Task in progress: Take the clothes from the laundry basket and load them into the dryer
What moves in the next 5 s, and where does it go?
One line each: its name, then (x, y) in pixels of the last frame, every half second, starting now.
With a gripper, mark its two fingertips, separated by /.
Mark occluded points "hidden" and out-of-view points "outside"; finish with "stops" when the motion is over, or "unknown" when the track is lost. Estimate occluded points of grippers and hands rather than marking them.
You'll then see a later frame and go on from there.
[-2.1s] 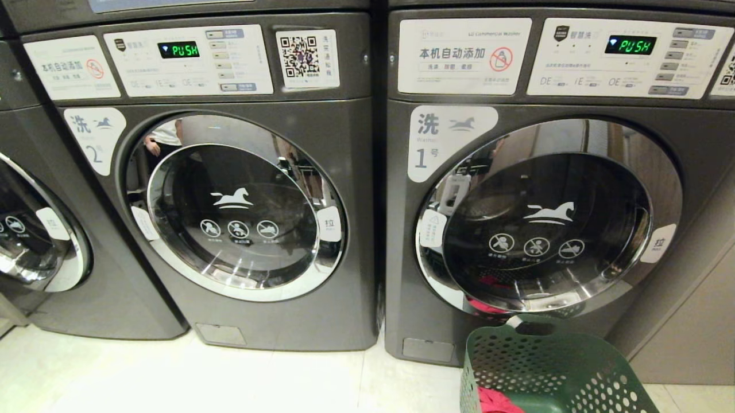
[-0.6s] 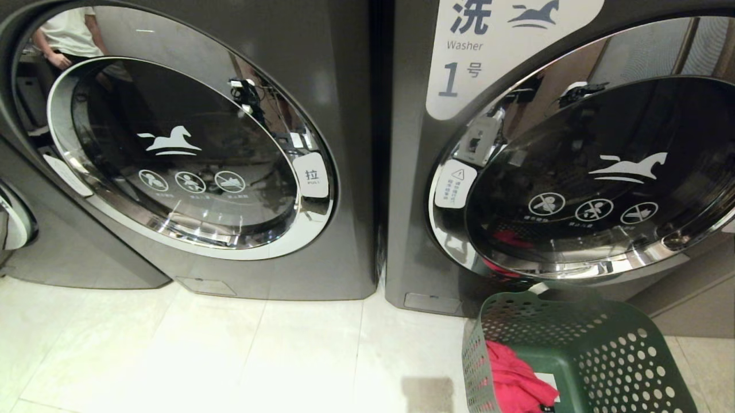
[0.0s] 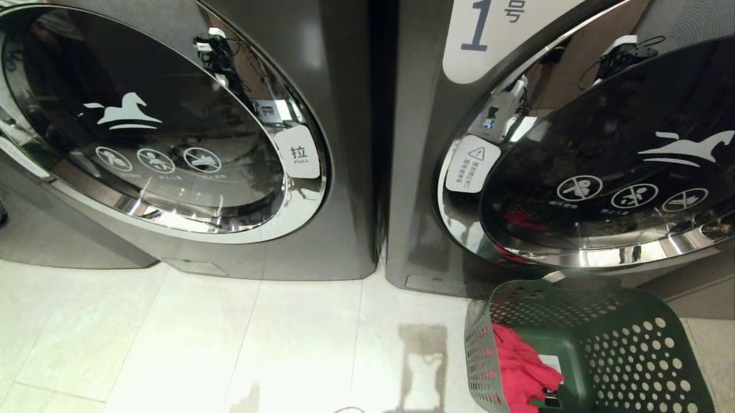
red garment: (523, 367) (528, 359) (533, 353) stops
green perforated laundry basket: (586, 356) (593, 349) (598, 345) stops
robot's right gripper: outside outside outside (731, 375)/(734, 376) (641, 390)/(644, 391) (605, 385)/(607, 386) (591, 387)/(593, 389) (575, 365)/(576, 366) (563, 381)/(564, 383) (560, 383)/(561, 384) (551, 361)/(567, 383)

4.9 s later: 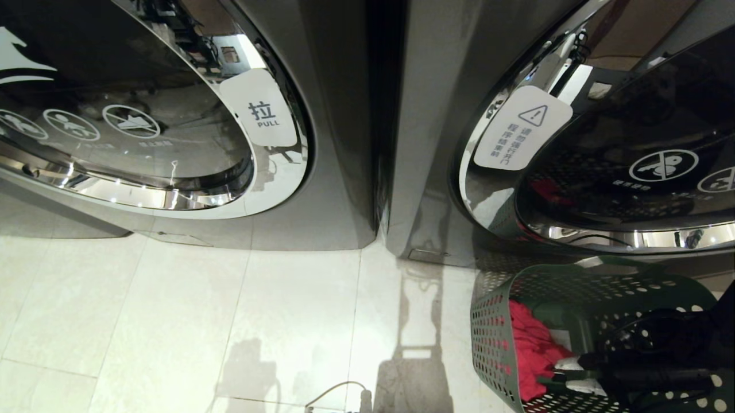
robot's right gripper: (553, 364)/(565, 382) (540, 357)/(566, 383) (517, 339)/(547, 365) (517, 334)/(550, 357) (516, 336)/(551, 349) (529, 339)/(560, 349) (532, 338)/(563, 346) (515, 335)/(547, 351) (506, 319)/(538, 347) (501, 326)/(532, 354) (500, 332)/(532, 360)

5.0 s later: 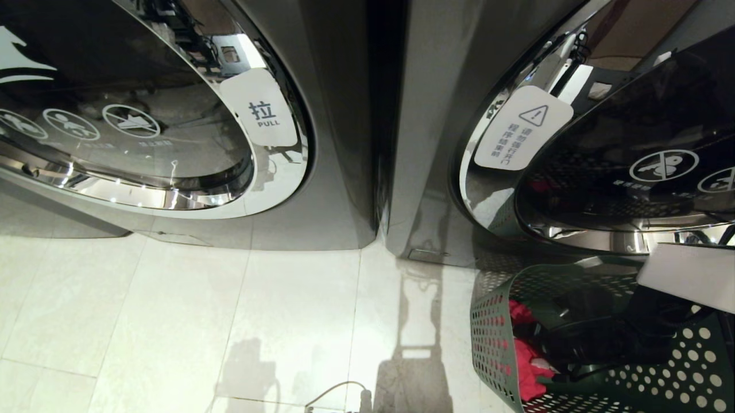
robot's right gripper: (500, 332)/(532, 360) (504, 335)/(538, 363) (512, 341)/(531, 357) (521, 349)/(522, 350) (528, 336)/(529, 338) (527, 328)/(539, 336) (543, 335)/(566, 346) (547, 344)/(566, 357) (541, 347)/(551, 363) (536, 355)/(552, 370) (554, 351)/(580, 367)

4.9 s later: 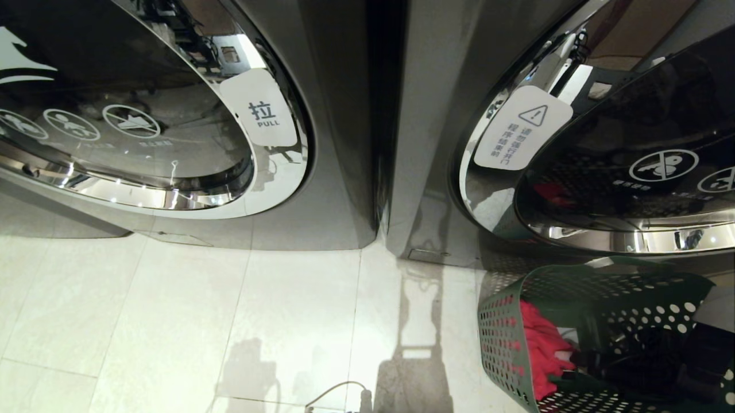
red garment: (543, 349) (547, 349) (546, 349) (545, 349) (544, 348) (548, 347) (564, 346) (580, 346) (593, 353) (600, 367) (594, 374)
robot's right gripper: (552, 352)/(578, 368) (547, 346)/(561, 365) (532, 345)/(544, 364) (525, 343)/(536, 360) (527, 346)/(533, 355) (542, 347)/(543, 348) (589, 342)/(589, 343) (621, 342)/(622, 343) (642, 356)/(643, 357) (668, 390)/(671, 390) outside

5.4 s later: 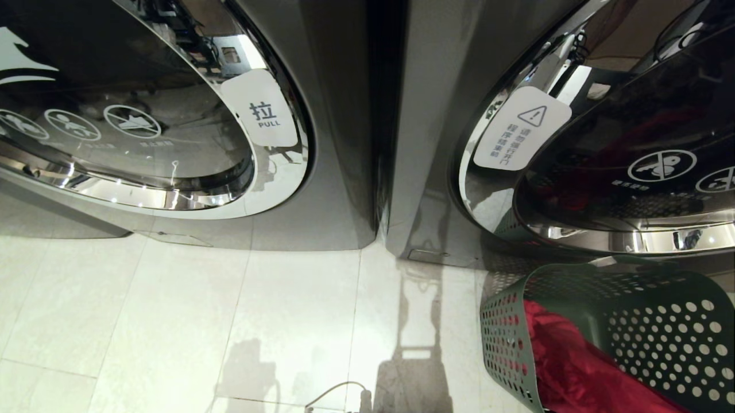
red garment: (586, 374) (590, 376) (591, 376) (591, 378) (586, 382) (581, 385) (574, 392) (572, 400) (572, 406) (571, 407) (587, 407)
green perforated laundry basket: (613, 343) (613, 343) (613, 343) (613, 343) (604, 350) (595, 356) (587, 363) (579, 371) (573, 376) (571, 377) (588, 377)

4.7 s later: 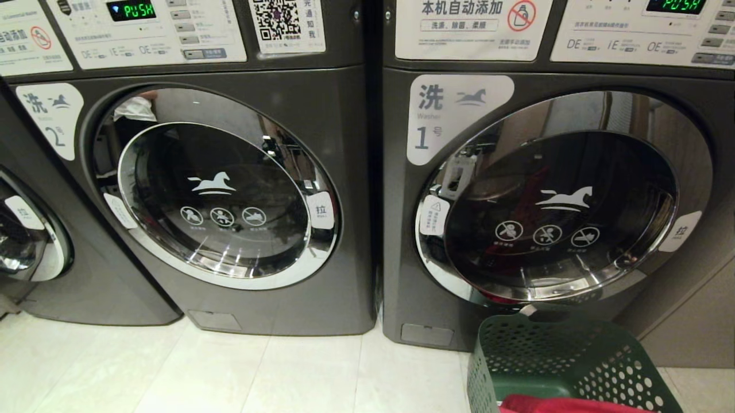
red garment: (571, 407) (602, 407) (636, 405) (671, 403) (694, 399) (701, 398) (702, 405) hidden hidden hidden hidden
green perforated laundry basket: (570, 377) (604, 377) (634, 377) (661, 376) (683, 374) (691, 375) (694, 382) (706, 394) (714, 400) (715, 403) hidden

